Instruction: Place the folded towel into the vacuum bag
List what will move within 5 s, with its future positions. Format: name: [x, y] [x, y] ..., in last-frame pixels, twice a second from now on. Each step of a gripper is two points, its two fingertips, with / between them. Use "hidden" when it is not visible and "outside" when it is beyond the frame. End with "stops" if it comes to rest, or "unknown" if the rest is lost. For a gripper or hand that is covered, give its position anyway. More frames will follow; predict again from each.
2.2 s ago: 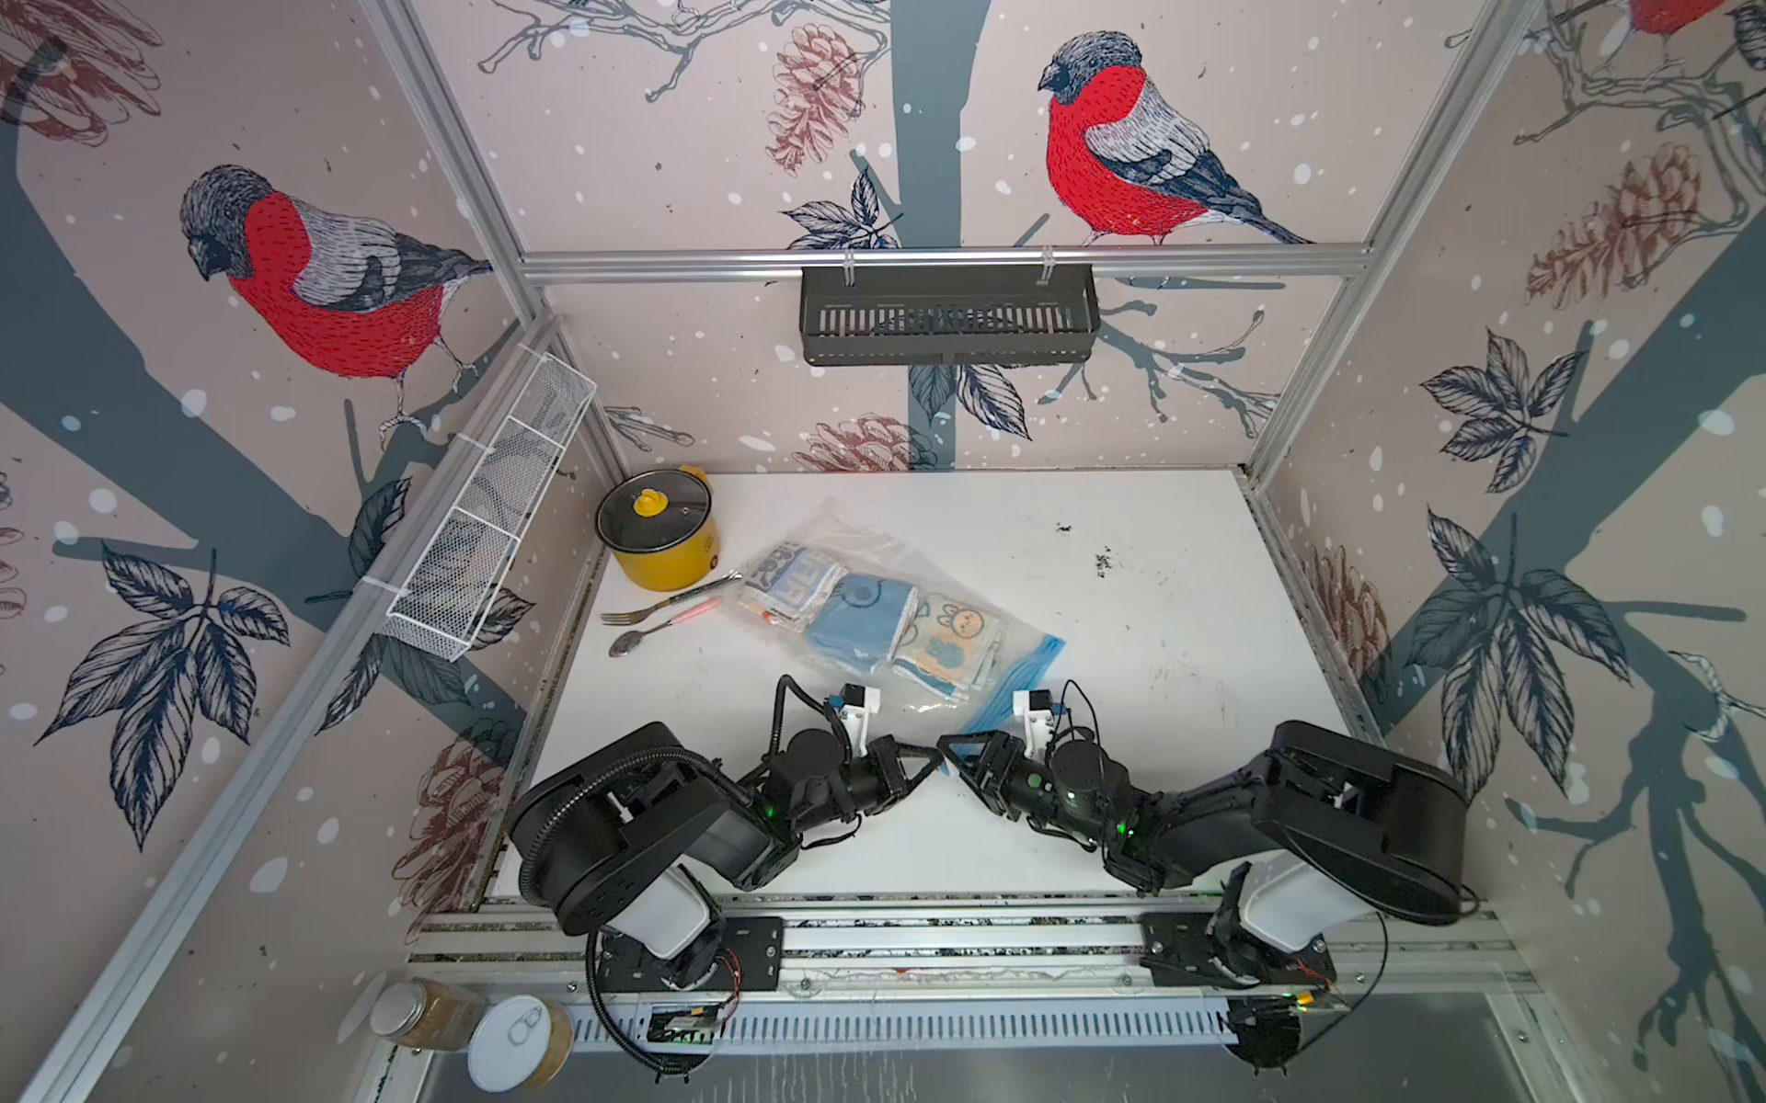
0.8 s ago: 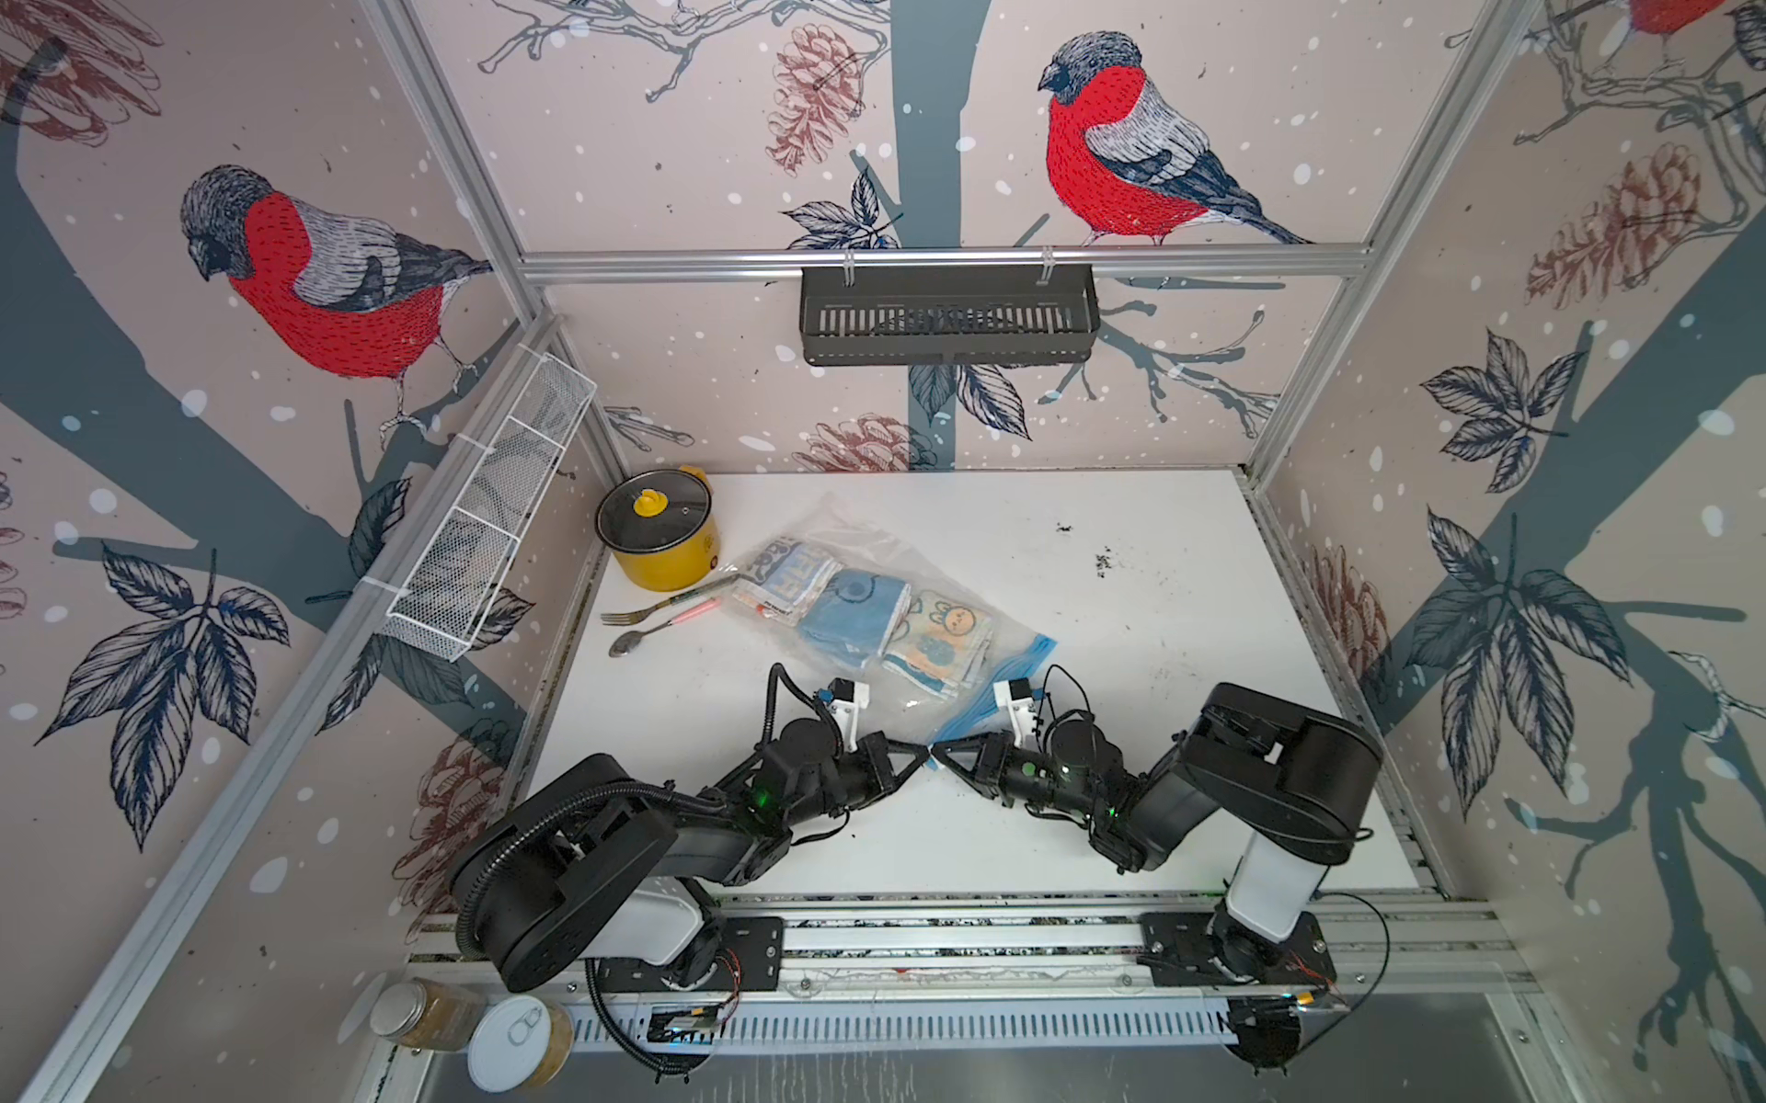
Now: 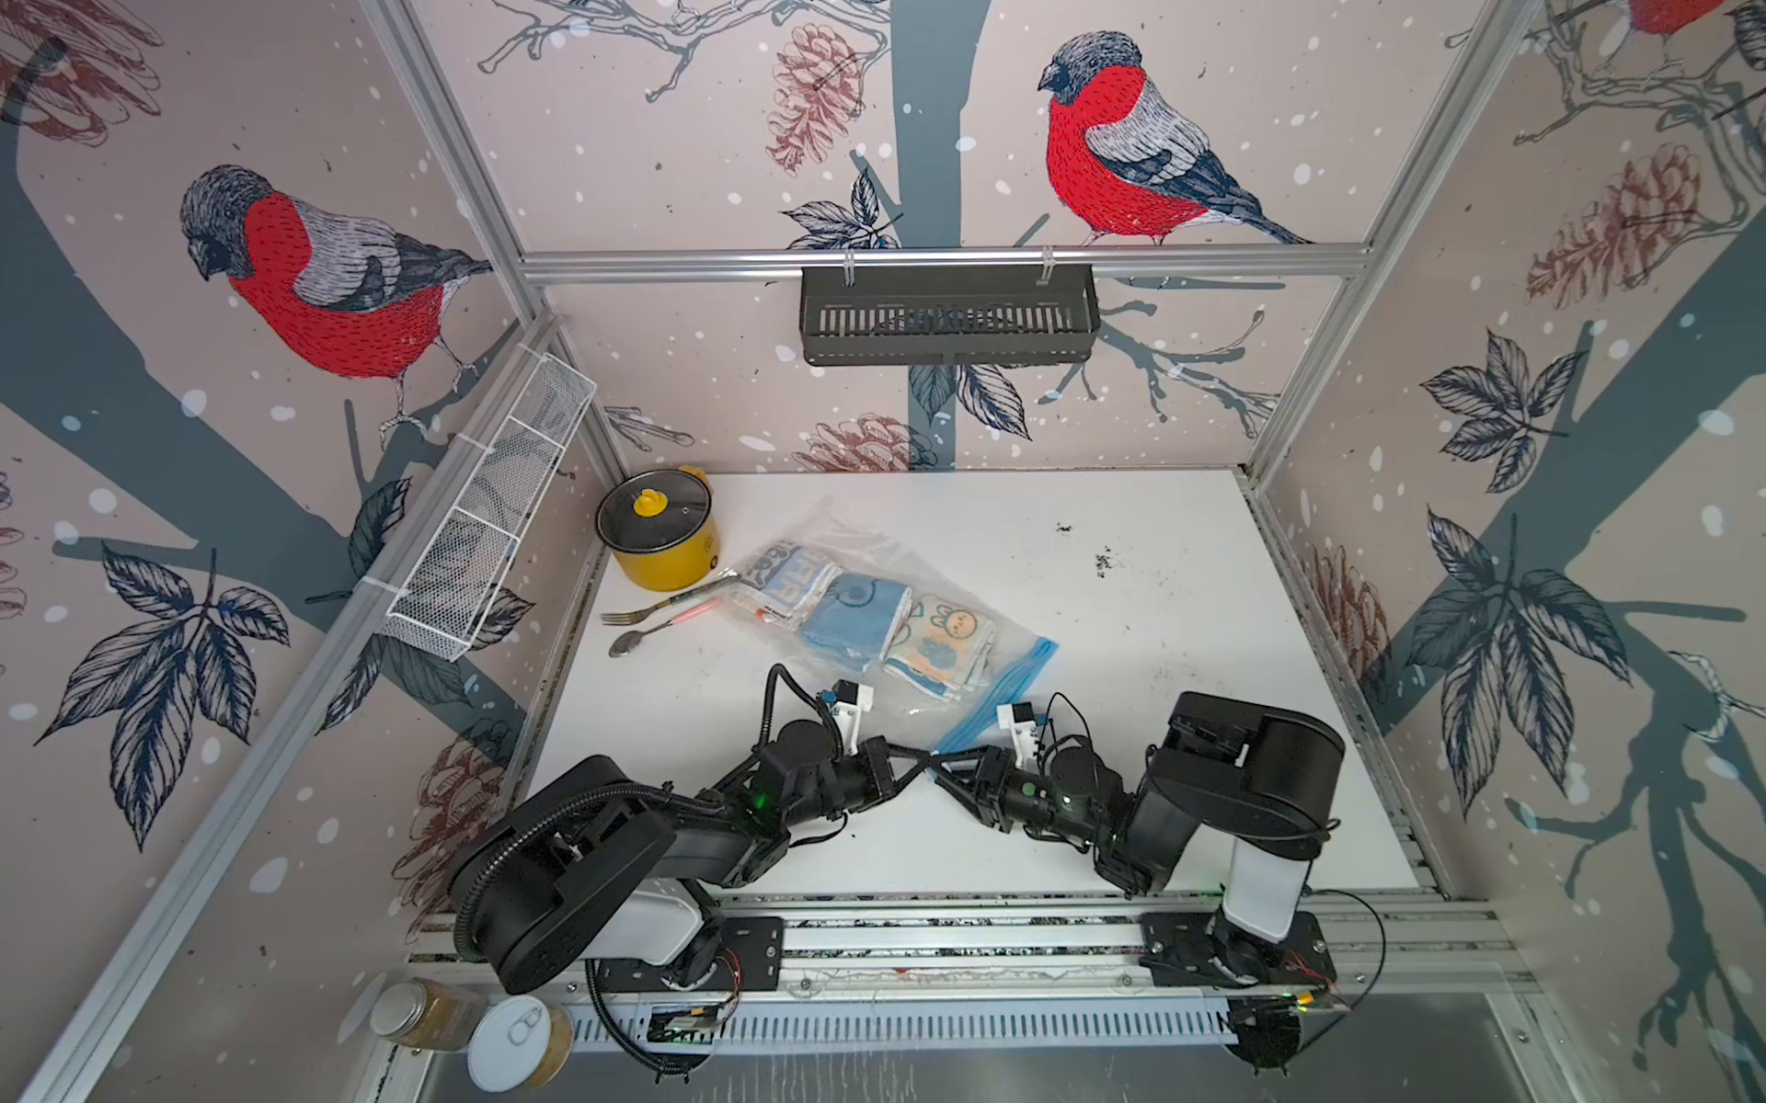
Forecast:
robot's right gripper: [932, 763]/[938, 776] [925, 749]/[928, 758] [924, 748]/[924, 749] [928, 744]/[929, 747] [929, 743]/[930, 746] [928, 738]/[932, 746] [939, 729]/[947, 740] [937, 737]/[938, 738] [930, 729]/[931, 730] stops

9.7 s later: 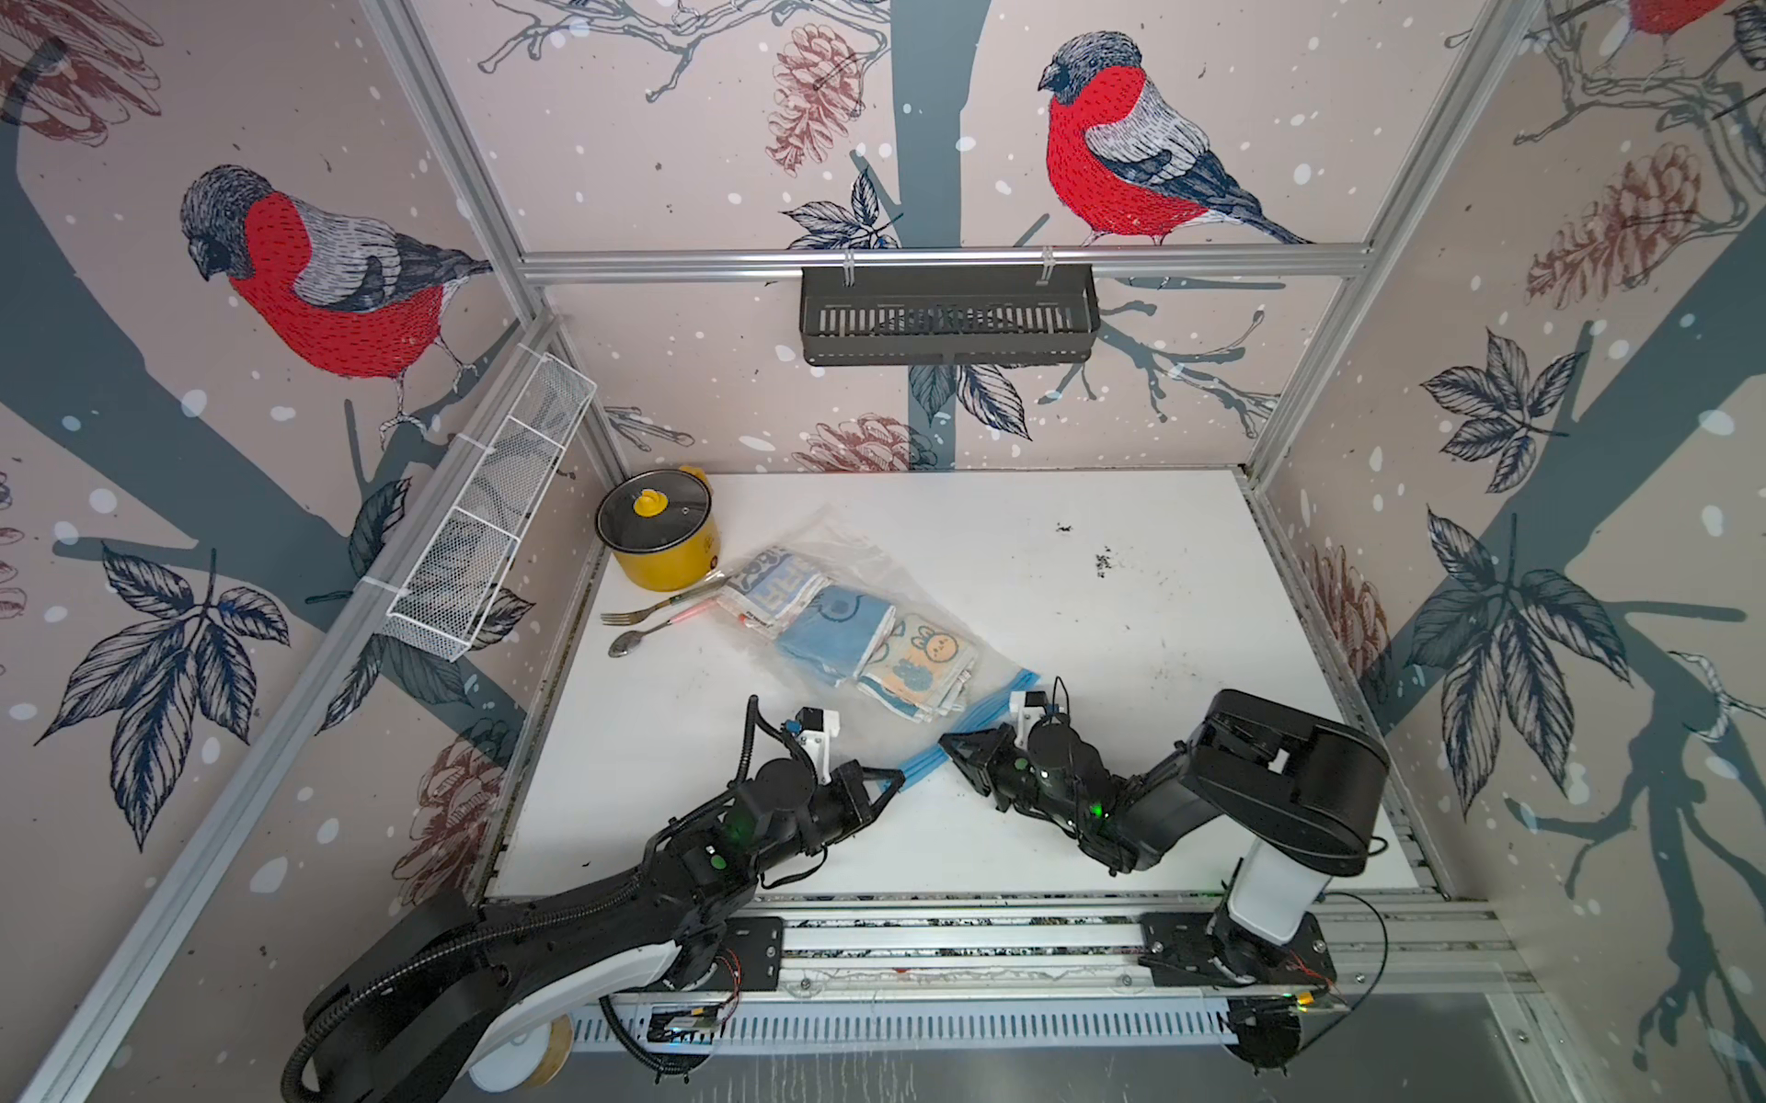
robot's left gripper: [902, 778]/[902, 778] [892, 788]/[892, 787] [890, 785]/[891, 785] [891, 791]/[891, 790] [891, 790]/[891, 789] [884, 791]/[884, 791] [882, 800]/[883, 799] stops
robot's right gripper: [945, 739]/[946, 742] [953, 736]/[955, 739] [942, 721]/[958, 738] [938, 733]/[945, 741] [945, 738]/[947, 740] [948, 732]/[950, 734] [962, 728]/[964, 730] [988, 718]/[990, 721] [1015, 708]/[1016, 710] [1031, 701]/[1033, 704] [1035, 688]/[1043, 699]

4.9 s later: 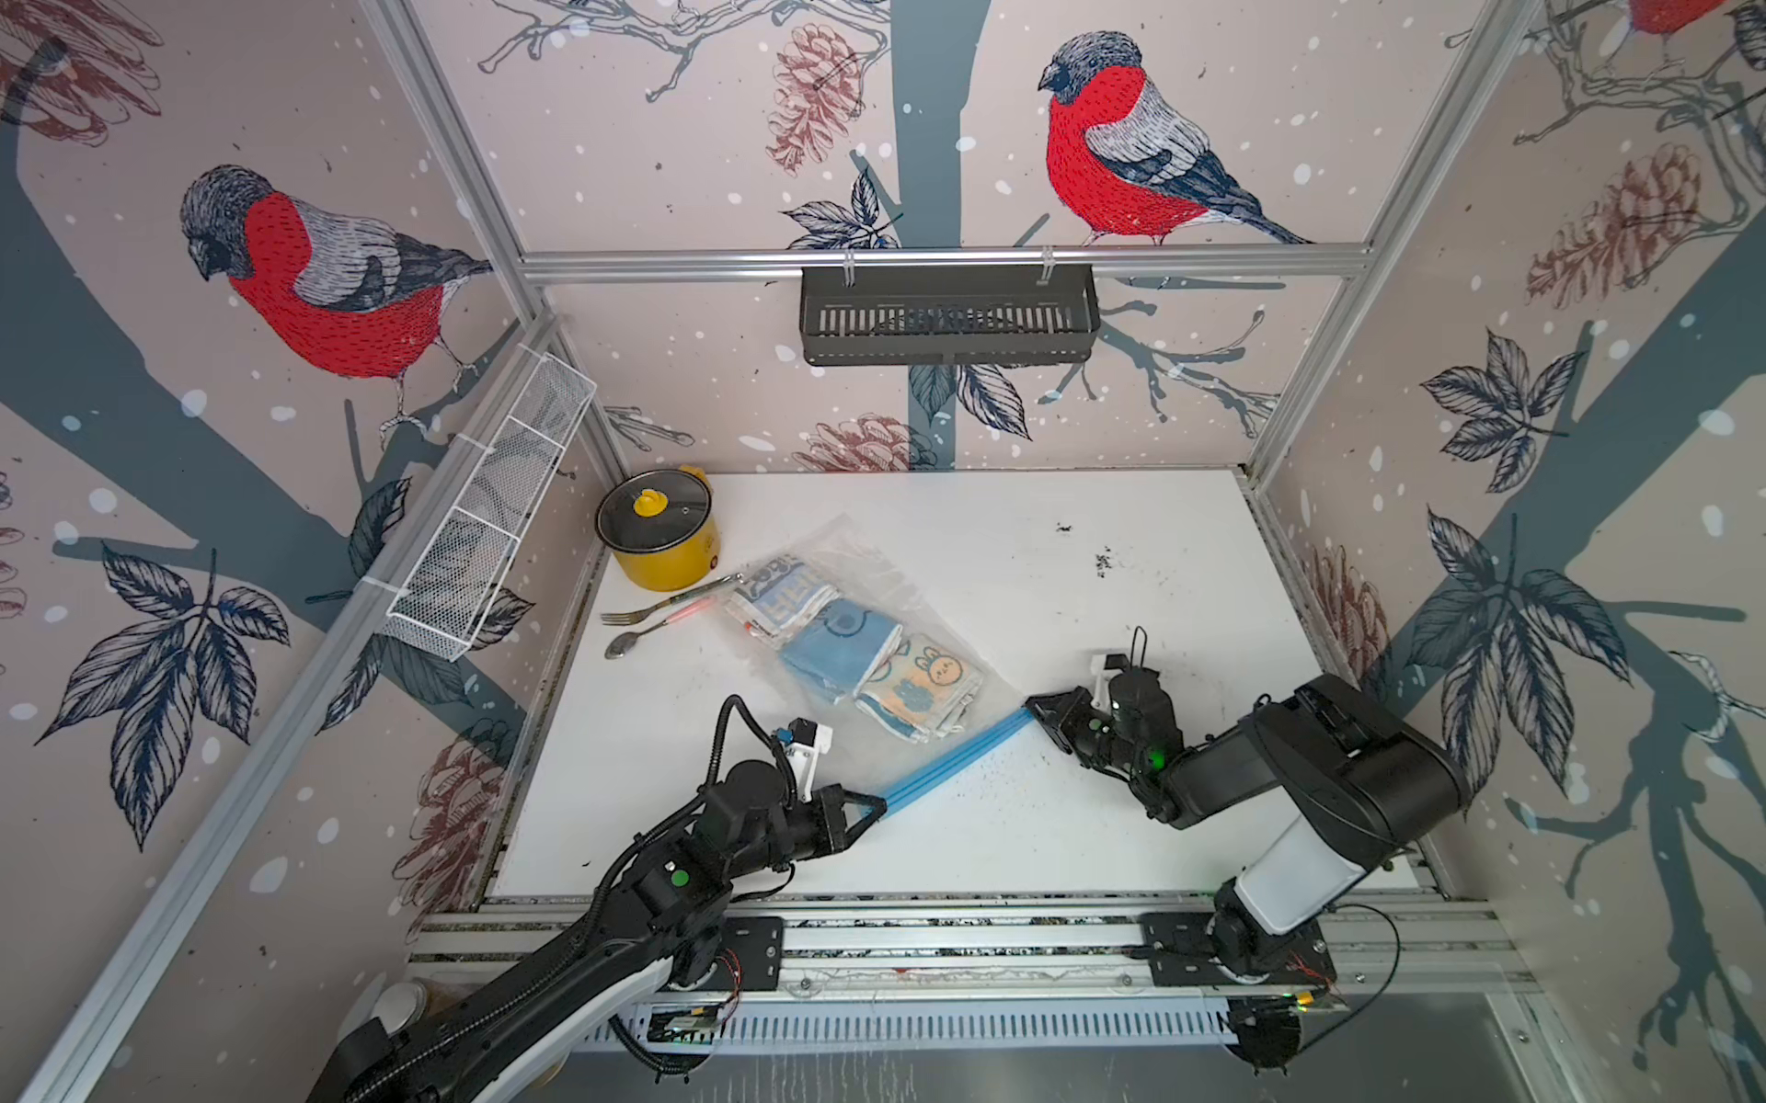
clear vacuum bag with blue zip: [855, 659] [855, 662] [858, 662] [847, 656] [866, 662] [955, 640] [982, 637] stops
folded blue and cream patterned towel: [853, 645] [853, 645] [858, 642] [847, 637] [866, 637] [946, 618] [977, 612] stops
robot's left gripper: [883, 808]/[884, 808] [879, 820]/[879, 820] [866, 823]/[867, 822] [863, 816]/[864, 816] [860, 819]/[860, 819] [889, 771]/[890, 770] [865, 713]/[903, 708] [741, 678]/[806, 657] [712, 673]/[781, 650] [683, 631]/[757, 608] [612, 655]/[677, 616]
robot's right gripper: [1031, 701]/[1033, 704] [1017, 653]/[1039, 671] [938, 639]/[970, 639] [911, 633]/[933, 630] [939, 645]/[945, 645] [1020, 648]/[1026, 650] [1051, 639]/[1089, 653] [1040, 608]/[1075, 615] [1030, 653]/[1065, 660] [1093, 558]/[1149, 570] [1268, 614]/[1335, 668]

